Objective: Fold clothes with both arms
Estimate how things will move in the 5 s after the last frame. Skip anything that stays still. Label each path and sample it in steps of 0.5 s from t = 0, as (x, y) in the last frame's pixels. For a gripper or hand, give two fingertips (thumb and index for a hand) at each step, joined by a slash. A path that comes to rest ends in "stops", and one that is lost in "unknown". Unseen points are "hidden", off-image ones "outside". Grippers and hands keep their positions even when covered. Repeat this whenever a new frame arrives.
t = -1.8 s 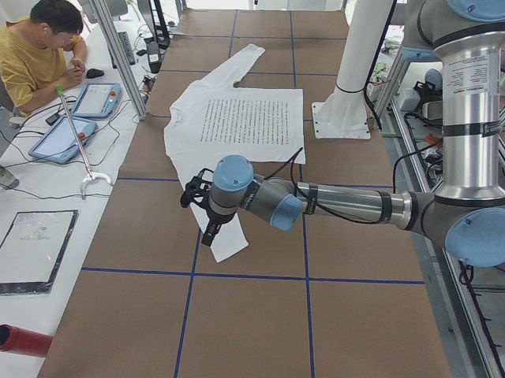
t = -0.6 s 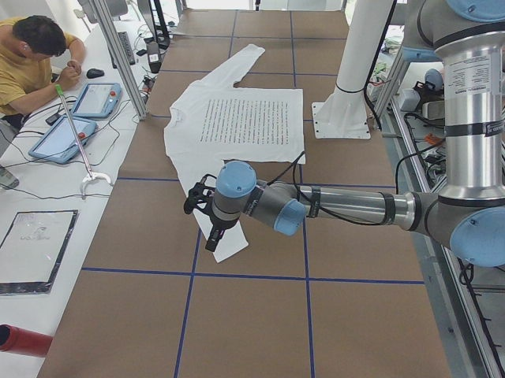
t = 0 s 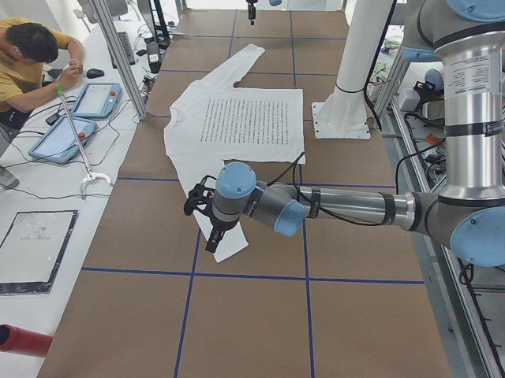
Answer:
hand on the left: (78, 65)/(81, 68) (78, 65)/(81, 68) (77, 63)/(81, 66) (72, 62)/(76, 65) (65, 62)/(69, 63) (63, 61)/(67, 62) (68, 60)/(73, 62) (73, 58)/(79, 62) stops
robot's right gripper: (252, 25)/(250, 20) (250, 38)/(249, 33) (253, 44)/(253, 39) (253, 47)/(252, 42) (253, 47)/(253, 44) (253, 46)/(253, 46) (248, 44)/(248, 44) (239, 57)/(239, 57) (229, 87)/(229, 87) (221, 120)/(221, 120) (220, 129)/(220, 129)

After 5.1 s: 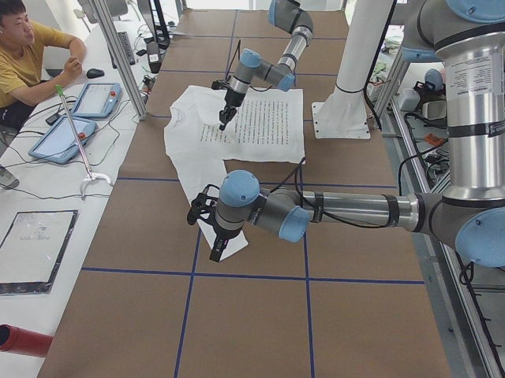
robot's left gripper: (216, 255)/(227, 230) (217, 256)/(228, 230) (213, 249)/(225, 225) (208, 240)/(222, 218) (214, 237)/(223, 216) (213, 250)/(218, 232) (213, 261)/(218, 243) (215, 266)/(220, 248) (217, 264)/(221, 248) (219, 261)/(221, 254) (220, 256)/(220, 256)
robot's right gripper: (221, 130)/(221, 130) (222, 134)/(222, 134) (218, 135)/(225, 132) (221, 115)/(230, 112) (231, 78)/(237, 77) (236, 64)/(241, 61) stops

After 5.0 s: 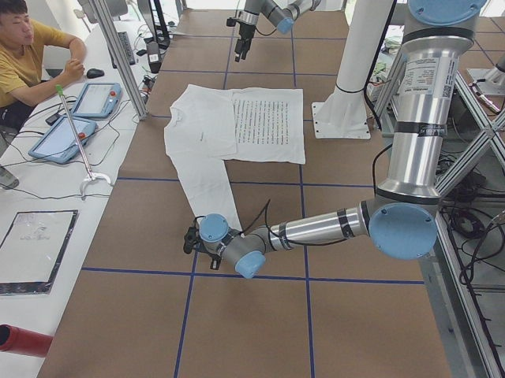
white long-sleeve printed shirt: (227, 146) (227, 145) (228, 140) (230, 133) (232, 127) (234, 123) stops
robot's left gripper: (220, 257)/(220, 257) (218, 243)/(218, 242) (209, 192)/(209, 192) (211, 128)/(211, 128) (226, 88)/(226, 88) (238, 77)/(238, 77) (244, 77)/(244, 77) (245, 76)/(245, 75) (246, 78)/(244, 69) (245, 90)/(243, 78) (239, 104)/(240, 92)
robot's right gripper: (237, 62)/(242, 60) (237, 62)/(243, 60) (242, 59)/(247, 57) (244, 56)/(248, 52) (245, 51)/(248, 46) (248, 45)/(251, 41) (249, 44)/(252, 40) (249, 44)/(252, 40) (248, 45)/(251, 41) (251, 58)/(257, 55) (270, 78)/(277, 75)

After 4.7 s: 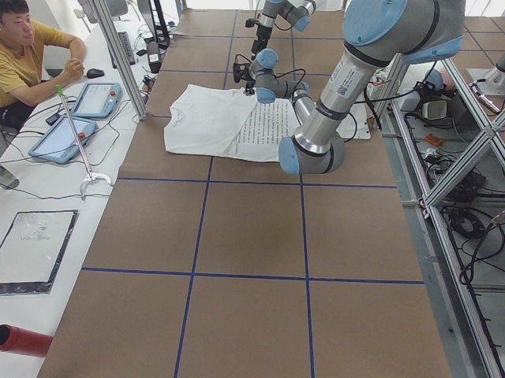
robot's left gripper: (244, 97)/(244, 84) (237, 107)/(238, 94) (236, 109)/(238, 96) (236, 109)/(238, 96) (237, 110)/(238, 96) (237, 110)/(238, 96) (238, 112)/(239, 98) (262, 131)/(260, 117) (284, 150)/(281, 137) (295, 158)/(291, 147) (304, 161)/(299, 151)
robot's right gripper: (257, 66)/(263, 63) (276, 82)/(283, 79) (289, 90)/(297, 86) (294, 92)/(301, 87) (298, 93)/(302, 89) (300, 91)/(300, 91) (301, 89)/(301, 89) stops

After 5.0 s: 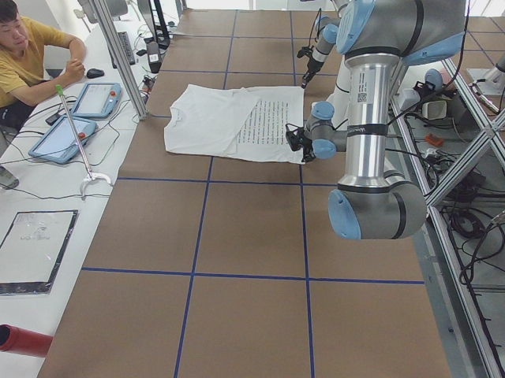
white long-sleeve printed shirt: (235, 124) (235, 124) (236, 124) (236, 124) (238, 121) (240, 120) (239, 119) (233, 119) (224, 120) (217, 119) (213, 119)
robot's left gripper: (303, 161)/(298, 151) (306, 164)/(301, 154) (306, 164)/(302, 156) (304, 159)/(303, 159) (305, 147)/(305, 147) (316, 140)/(315, 140) (315, 132)/(315, 132) (284, 124)/(284, 123) (244, 127)/(244, 127) (212, 133)/(212, 133) (195, 140)/(195, 140)
robot's right gripper: (303, 88)/(303, 88) (304, 88)/(304, 88) (304, 88)/(304, 88) (304, 88)/(304, 88) (304, 87)/(304, 87) (306, 81)/(306, 81) (303, 77)/(303, 77) (285, 74)/(285, 74) (259, 69)/(259, 69) (234, 66)/(234, 66) (215, 73)/(215, 73)

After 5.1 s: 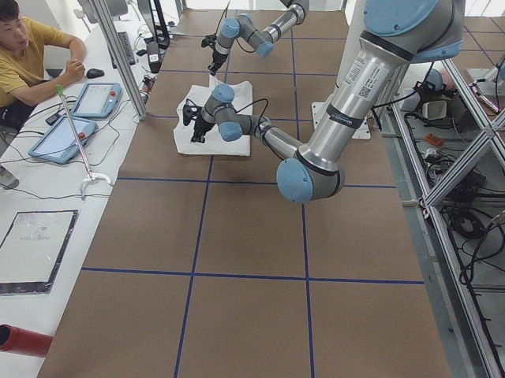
robot's left gripper: (194, 141)/(194, 140) (187, 143)/(187, 143) (183, 146)/(182, 146) (175, 143)/(175, 143) (169, 141)/(169, 140) (170, 143)/(170, 142) (170, 146)/(170, 145) (169, 147)/(169, 144) (169, 145)/(169, 139) (170, 144)/(170, 137) (172, 147)/(172, 141)
robot's right gripper: (213, 75)/(213, 75) (206, 79)/(206, 79) (204, 80)/(204, 80) (197, 74)/(197, 74) (193, 71)/(193, 71) (195, 76)/(195, 76) (196, 77)/(196, 77) (195, 77)/(196, 77) (194, 77)/(200, 73) (195, 71)/(200, 69) (207, 74)/(213, 72)

